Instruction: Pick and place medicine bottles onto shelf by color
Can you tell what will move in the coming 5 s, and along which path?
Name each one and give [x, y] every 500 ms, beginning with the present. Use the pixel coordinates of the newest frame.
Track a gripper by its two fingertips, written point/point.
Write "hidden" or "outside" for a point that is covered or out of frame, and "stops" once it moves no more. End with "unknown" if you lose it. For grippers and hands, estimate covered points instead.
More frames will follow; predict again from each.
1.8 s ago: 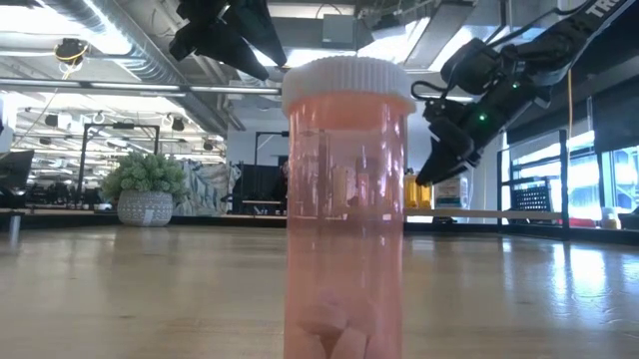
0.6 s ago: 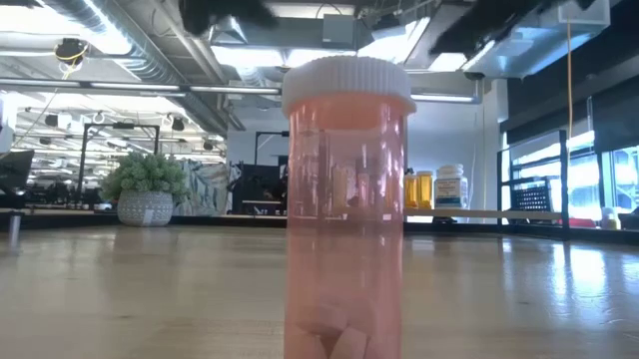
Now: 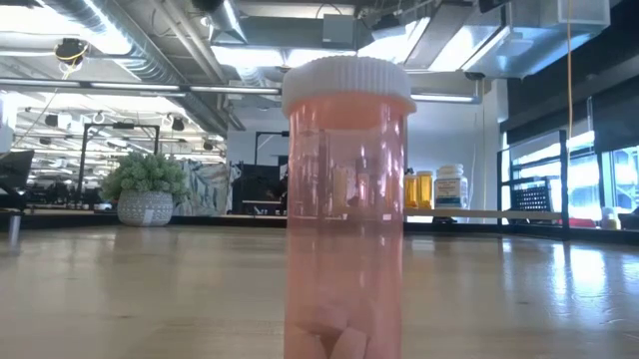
pink pill bottle with white cap: [345, 214] [345, 214] [345, 214] [345, 214] [345, 214] [358, 216] [371, 218] [380, 221] [386, 223] [390, 223] [391, 227]
robot's left gripper: outside outside outside outside [221, 93]/outside [276, 176]/[274, 104] [308, 199]/[313, 115] [324, 217]/[337, 151] [343, 256]/[365, 205] [371, 229]/[405, 165] [376, 215]/[414, 156]

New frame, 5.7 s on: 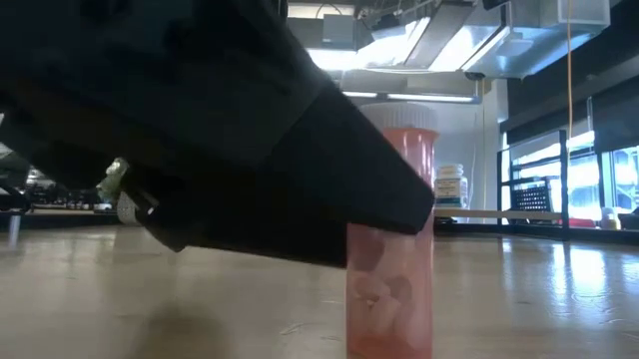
pink pill bottle with white cap: [391, 231] [397, 231] [400, 223] [422, 184] [421, 66] [411, 12] [407, 15] [405, 28] [402, 35] [399, 43] [398, 44]
robot's left gripper: [378, 233]/[417, 183] [393, 258]/[436, 220] [401, 255]/[425, 235] [419, 221]/[443, 197] [443, 39]/outside [388, 32]/[396, 9] [413, 22]/[423, 5] [404, 53]/[413, 41] [404, 53]/[413, 42] [396, 62]/[405, 51] [395, 64]/[404, 54]
robot's right gripper: outside outside outside outside outside outside outside outside/[434, 26] [429, 19]/[400, 45] [422, 1]/[392, 29] [412, 20]/[384, 46]

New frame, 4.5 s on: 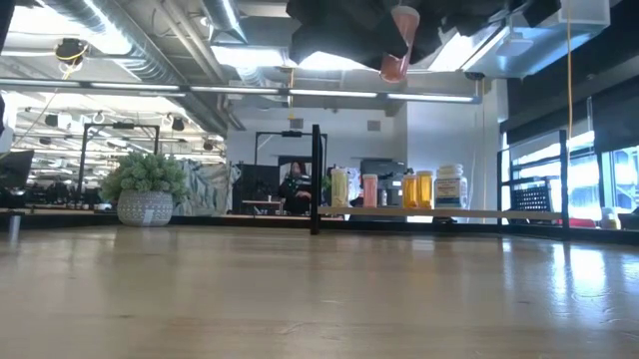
pink pill bottle with white cap: [399, 43] [398, 44] [397, 45] [397, 45] [397, 50] [395, 76] [388, 111] [380, 160] [376, 185] [373, 187] [372, 188]
orange pill bottle with white cap: [424, 190] [424, 190] [424, 190] [424, 190] [424, 190] [424, 190] [424, 190] [424, 190] [424, 190] [424, 190] [442, 204]
robot's left gripper: [396, 62]/[405, 51] [395, 64]/[404, 54] [395, 65]/[404, 54] [397, 62]/[406, 52] [397, 67]/[410, 52] [392, 71]/[408, 53] [377, 89]/[393, 75] [378, 66]/[393, 50] [378, 58]/[393, 41] stops
robot's right gripper: [422, 1]/[392, 29] [412, 20]/[384, 46] [408, 24]/[386, 44] [405, 27]/[389, 40] [404, 28]/[390, 41] [403, 46]/[390, 58] [385, 89]/[381, 98] [374, 147]/[377, 151] [368, 171]/[373, 174] [366, 181]/[371, 183] [365, 181]/[371, 184]

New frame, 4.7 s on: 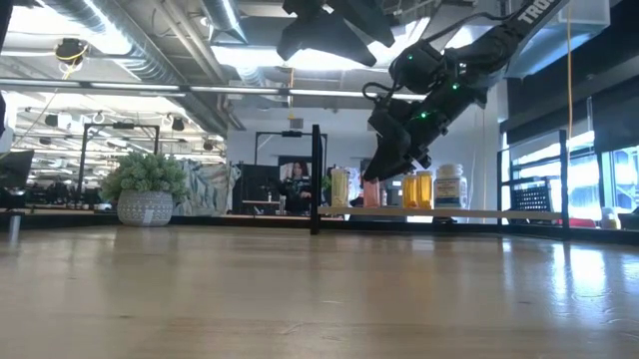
orange pill bottle with white cap: [424, 190] [454, 213] [484, 235] stops
robot's left gripper: [378, 59]/[393, 41] [378, 59]/[393, 42] [378, 59]/[393, 42] [373, 44]/[388, 25] outside outside outside stops
robot's right gripper: [366, 181]/[371, 183] [365, 183]/[374, 187] [364, 179]/[373, 184] [373, 124]/[380, 132] [416, 61]/[407, 70] [463, 2]/[434, 19] outside outside outside outside outside

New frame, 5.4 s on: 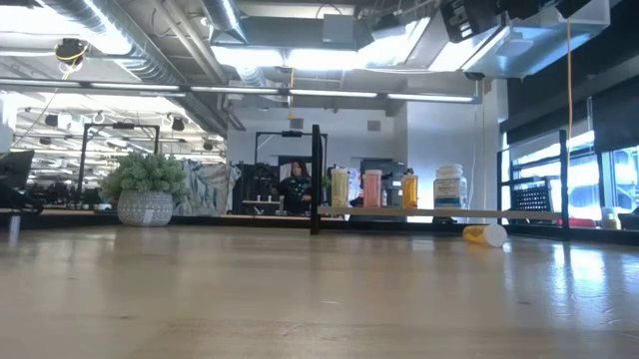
white melatonin bottle: hidden hidden hidden hidden hidden [10, 189] [26, 190] stops

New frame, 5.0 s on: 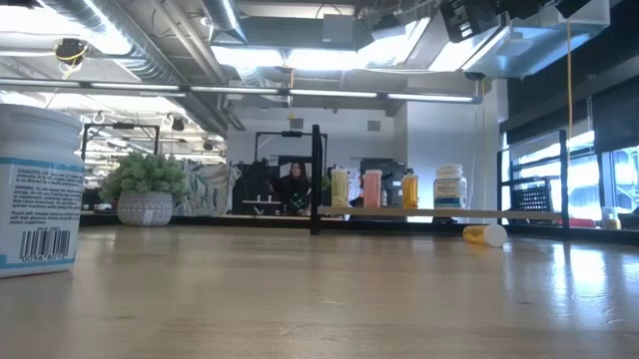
white melatonin bottle: [30, 190] [143, 196] [261, 202] [298, 204] stops
robot's left gripper: outside [93, 212]/[92, 207] [246, 193]/[257, 188] [257, 134]/[268, 121] [231, 66]/[242, 50] [180, 24]/[185, 7] [173, 10]/outside stops
robot's right gripper: outside/[467, 2] outside/[467, 2] outside/[467, 2] outside [450, 10]/[425, 30] [394, 30]/[371, 44] [366, 47]/[334, 56] [356, 38]/[319, 50] [330, 114]/[293, 121] [323, 149]/[287, 152] [324, 155]/[285, 159]

